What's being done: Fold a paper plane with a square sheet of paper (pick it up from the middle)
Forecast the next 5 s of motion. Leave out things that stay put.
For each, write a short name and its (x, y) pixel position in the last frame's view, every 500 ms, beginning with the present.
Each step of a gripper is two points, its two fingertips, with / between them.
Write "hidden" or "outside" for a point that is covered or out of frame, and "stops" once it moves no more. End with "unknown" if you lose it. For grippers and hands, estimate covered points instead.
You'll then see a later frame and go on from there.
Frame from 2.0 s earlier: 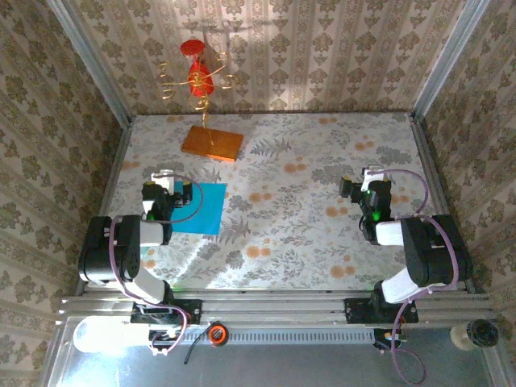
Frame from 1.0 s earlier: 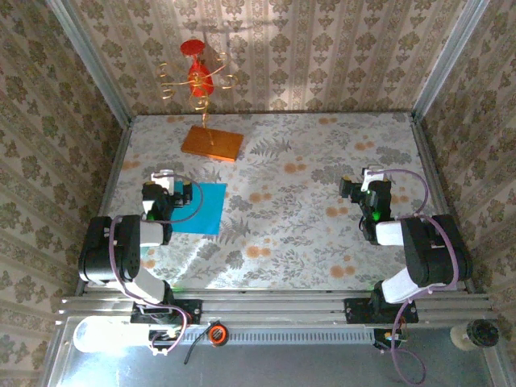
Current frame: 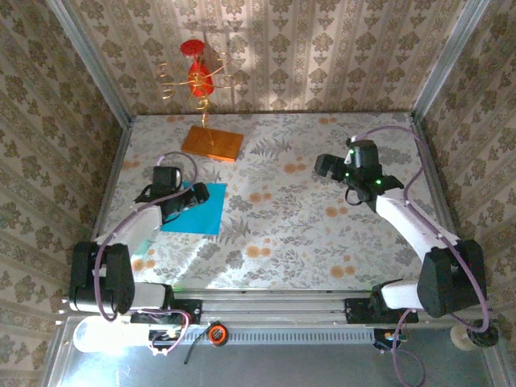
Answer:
blue sheet of paper: (195, 207) (215, 203) (265, 201) (266, 204) (266, 210) (265, 219) (265, 219) (265, 219) (266, 219) (264, 214) (282, 206)
robot's left gripper: (183, 201)/(203, 192) (213, 211)/(229, 203) (266, 212)/(276, 204) (241, 201)/(253, 192) (229, 212)/(246, 204) (241, 210)/(268, 210) (259, 216)/(284, 222) (258, 216)/(281, 222) (258, 217)/(280, 222) (260, 216)/(272, 218) (278, 201)/(286, 198)
robot's right gripper: (322, 161)/(349, 168) (305, 175)/(329, 181) (292, 189)/(305, 192) (268, 208)/(275, 209) (271, 225)/(278, 225) (291, 193)/(309, 199) (324, 189)/(348, 199) (321, 192)/(344, 202) (320, 195)/(343, 204) stops

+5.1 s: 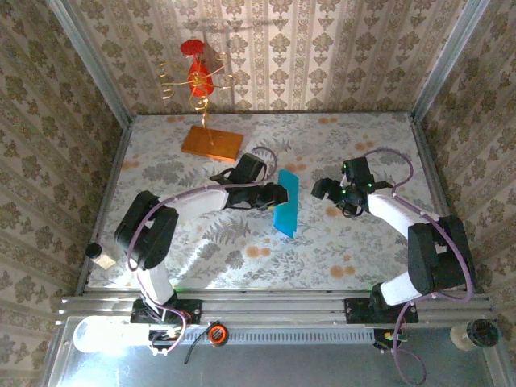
blue sheet of paper: (286, 204) (281, 213) (279, 216) stops
robot's left gripper: (280, 203)/(287, 200) (270, 215)/(277, 213) (267, 217)/(274, 217) (267, 217)/(276, 218) (267, 217)/(276, 218) (267, 218)/(277, 218) (267, 218)/(277, 218) (267, 218)/(277, 218) (259, 215)/(271, 215) (273, 202)/(274, 202) (277, 215)/(277, 215)
robot's right gripper: (317, 192)/(339, 203) (313, 193)/(331, 203) (309, 196)/(324, 204) (308, 196)/(324, 204) (307, 197)/(322, 205) (294, 209)/(303, 213) (289, 217)/(292, 219) (286, 219)/(288, 219) stops

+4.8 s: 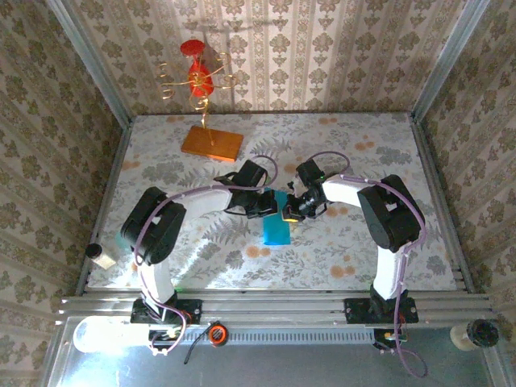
robot's left gripper: (276, 211)/(276, 211) (279, 218)/(279, 218) (274, 220)/(275, 220) (252, 219)/(253, 218) (275, 214)/(275, 214) (259, 211)/(259, 211) (278, 207)/(279, 207) (252, 202)/(253, 201) (277, 200)/(278, 199) (261, 198)/(262, 197) (269, 191)/(269, 191)

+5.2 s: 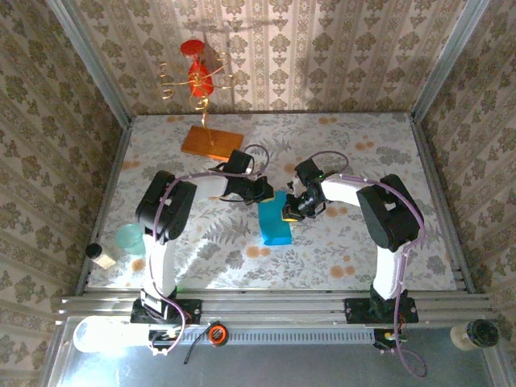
robot's left gripper: (274, 197)/(274, 196) (254, 187)/(255, 187) (275, 204)/(276, 203) (275, 222)/(275, 222) (259, 229)/(259, 228) (271, 230)/(272, 230) (260, 235)/(260, 234) (270, 239)/(271, 239) (258, 244)/(258, 244) (270, 223)/(271, 223) (259, 238)/(260, 238)

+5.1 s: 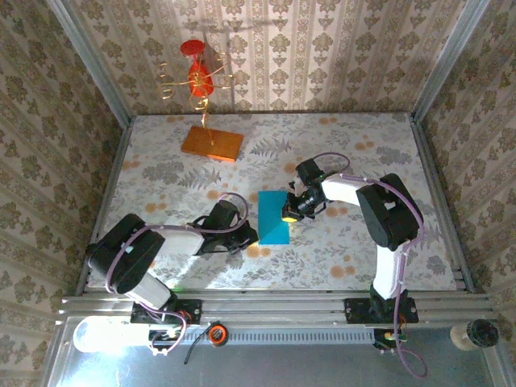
robot's left gripper: (258, 239)/(258, 238) (259, 211)/(259, 211) (265, 203)/(269, 200) (264, 201)/(268, 198) (260, 206)/(265, 204) (262, 206)/(265, 204) (264, 215)/(268, 213) (263, 216)/(264, 215) (263, 216)/(264, 215) (263, 216)/(264, 215) (264, 212)/(266, 210)
robot's right gripper: (286, 220)/(286, 220) (281, 208)/(287, 210) (298, 218)/(310, 223) (299, 220)/(311, 225) (293, 228)/(303, 232) (290, 235)/(297, 238) (291, 235)/(298, 238) (291, 236)/(297, 238) (291, 237)/(297, 239) (287, 232)/(292, 234) (290, 233)/(292, 233)

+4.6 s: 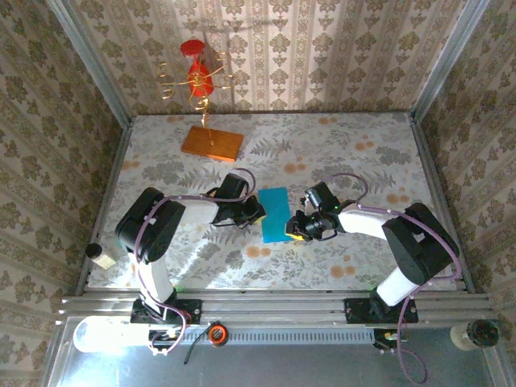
robot's left gripper: (263, 216)/(264, 215) (265, 207)/(267, 205) (266, 206)/(268, 205) (271, 209)/(271, 209) (272, 209)/(272, 209) (268, 206)/(268, 206) stops
robot's right gripper: (287, 232)/(292, 233) (292, 234)/(292, 234) (292, 233)/(292, 233) (283, 232)/(284, 232) (273, 223)/(273, 223) (272, 221)/(273, 221) stops

